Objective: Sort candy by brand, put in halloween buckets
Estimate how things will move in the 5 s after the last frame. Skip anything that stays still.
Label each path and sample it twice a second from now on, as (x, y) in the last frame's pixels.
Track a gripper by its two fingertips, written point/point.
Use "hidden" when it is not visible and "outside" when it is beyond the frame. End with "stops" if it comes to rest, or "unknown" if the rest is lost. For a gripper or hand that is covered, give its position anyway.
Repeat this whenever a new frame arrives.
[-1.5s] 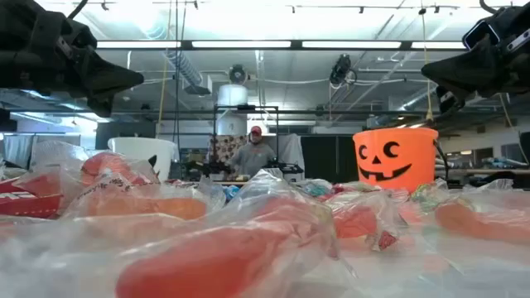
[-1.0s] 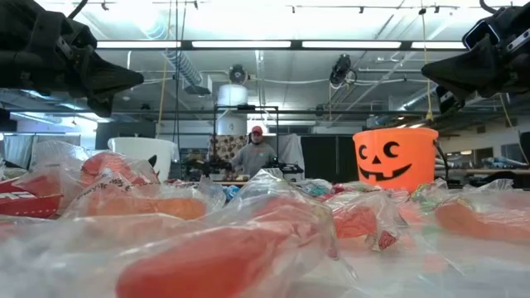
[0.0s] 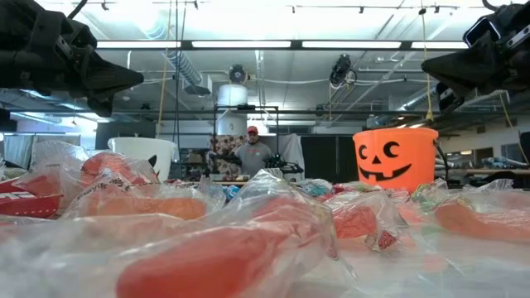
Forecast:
red candy packet: hidden hidden hidden hidden hidden hidden (318, 123) (391, 125) hidden hidden hidden
robot's left gripper: (142, 77)/(142, 76) (144, 57)/(144, 56) (166, 96)/(166, 95) (173, 108)/(174, 107) (172, 113)/(173, 111) (176, 122)/(177, 119) (181, 120)/(182, 117) (181, 119)/(182, 117) (184, 112)/(185, 110) (184, 113)/(186, 110) (184, 121)/(185, 119)
robot's right gripper: (422, 66)/(420, 68) (409, 55)/(408, 57) (372, 92)/(372, 94) (297, 121)/(301, 122) (261, 164)/(265, 164) (267, 186)/(269, 185) (320, 118)/(320, 118) (388, 128)/(390, 127) (334, 105)/(342, 108) (288, 162)/(296, 162) (284, 195)/(291, 195)

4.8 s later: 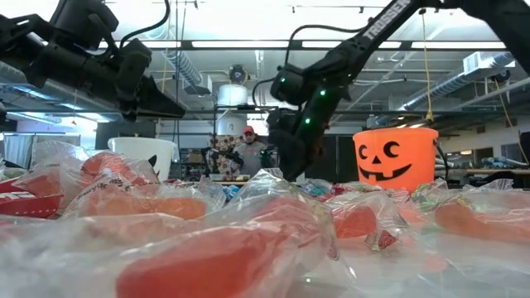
orange pumpkin bucket: (396, 161) (403, 161) (410, 161) (417, 161) stops
red candy packet: hidden hidden hidden hidden hidden hidden hidden (335, 147) (391, 113) hidden hidden
robot's left gripper: (184, 115)/(185, 113) (186, 126)/(187, 124) (181, 136)/(182, 133) (183, 131)/(185, 128) (182, 134)/(184, 130) (182, 133)/(185, 129) (185, 129)/(187, 125) stops
robot's right gripper: (279, 184)/(288, 184) (296, 187)/(296, 187) (353, 129)/(353, 129) (400, 133)/(400, 133) (373, 120)/(381, 121) (337, 164)/(343, 164) (339, 203)/(343, 200) (341, 144)/(341, 144) (400, 113)/(400, 113) (424, 125)/(430, 123) (340, 130)/(346, 133)

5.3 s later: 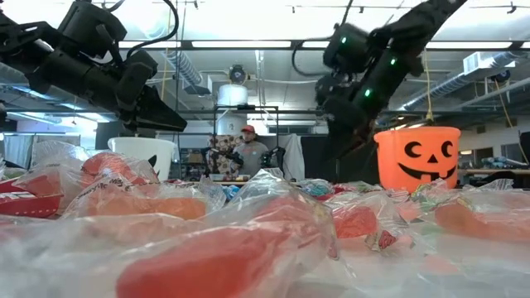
red candy packet: (172, 183) (172, 183) (172, 183) (172, 183) (181, 176) (222, 139) (259, 117) (289, 116) (342, 102) (390, 108) hidden
robot's left gripper: (185, 128)/(187, 124) (185, 129)/(187, 125) (175, 144)/(179, 140) (159, 165)/(167, 160) (165, 185)/(173, 185) (204, 163)/(205, 163) (259, 132)/(260, 131) (277, 136)/(277, 134) (246, 155)/(247, 152) (236, 149)/(236, 147) (199, 134)/(197, 131)
robot's right gripper: (321, 166)/(327, 167) (325, 196)/(327, 196) (362, 120)/(362, 120) (404, 119)/(407, 119) (388, 112)/(396, 112) (341, 104)/(346, 109) (305, 108)/(304, 109) (294, 118)/(294, 118) (357, 88)/(358, 88) (403, 106)/(405, 106) (402, 116)/(410, 116)

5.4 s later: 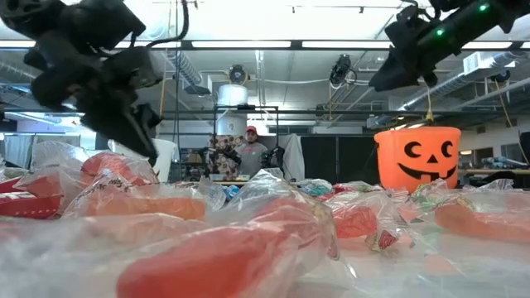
red candy packet: hidden hidden hidden hidden hidden (246, 98) (305, 101) (364, 105) (412, 108) hidden hidden
robot's left gripper: (154, 159)/(147, 157) (128, 167)/(116, 164) (144, 193)/(120, 196) (194, 151)/(193, 150) (227, 96)/(227, 96) (229, 91)/(229, 90) (225, 104)/(224, 96) (176, 103)/(174, 96) (154, 121)/(153, 116) (146, 134)/(145, 128) (100, 165)/(89, 152)
robot's right gripper: (368, 86)/(374, 91) (355, 113)/(361, 116) (344, 113)/(349, 117) (330, 104)/(331, 111) (276, 79)/(275, 84) (242, 84)/(241, 87) (281, 78)/(281, 78) (367, 81)/(367, 81) (405, 104)/(408, 103) (369, 78)/(379, 80) (331, 46)/(339, 61)

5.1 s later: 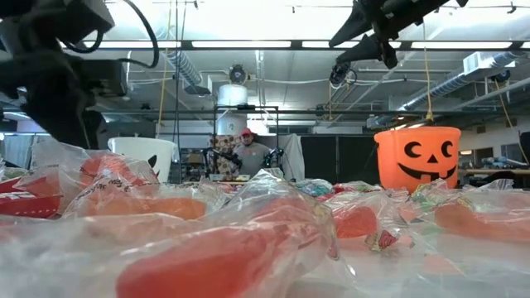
red candy packet: hidden hidden (191, 111) (226, 71) (237, 64) (291, 71) (355, 77) hidden hidden hidden hidden
robot's left gripper: (100, 170)/(87, 161) (105, 200)/(98, 199) (206, 91)/(207, 84) (222, 68)/(222, 61) (228, 53)/(229, 45) (189, 43)/(188, 35) (166, 62)/(165, 55) (151, 84)/(151, 77) (84, 148)/(81, 141) (31, 184)/(24, 167) (60, 178)/(60, 178)
robot's right gripper: (328, 47)/(336, 62) (321, 52)/(329, 69) (279, 27)/(283, 55) (248, 47)/(253, 74) (239, 43)/(240, 45) (300, 64)/(300, 64) (397, 84)/(397, 84) (396, 99)/(406, 102) (339, 57)/(348, 69) (318, 67)/(327, 80) (290, 67)/(299, 82)

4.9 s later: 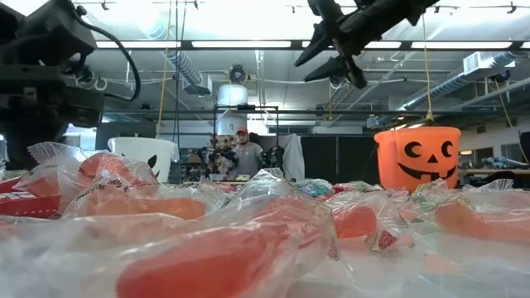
red candy packet: hidden (172, 98) (185, 87) (198, 87) (222, 82) (264, 82) (362, 99) hidden hidden hidden hidden
robot's left gripper: (52, 184)/(52, 183) (151, 99)/(151, 99) (171, 89)/(171, 89) (183, 85)/(183, 85) (209, 78)/(209, 78) (204, 66)/(205, 55) (161, 107)/(166, 92) (135, 114)/(135, 98) (73, 142)/(56, 128) (44, 181)/(17, 174) (19, 201)/(17, 200)
robot's right gripper: (294, 66)/(303, 81) (258, 52)/(264, 73) (229, 52)/(238, 84) (229, 53)/(235, 76) (232, 59)/(236, 75) (269, 76)/(270, 76) (383, 93)/(383, 93) (397, 109)/(405, 109) (375, 76)/(388, 82) (371, 74)/(383, 82) (369, 73)/(381, 80)

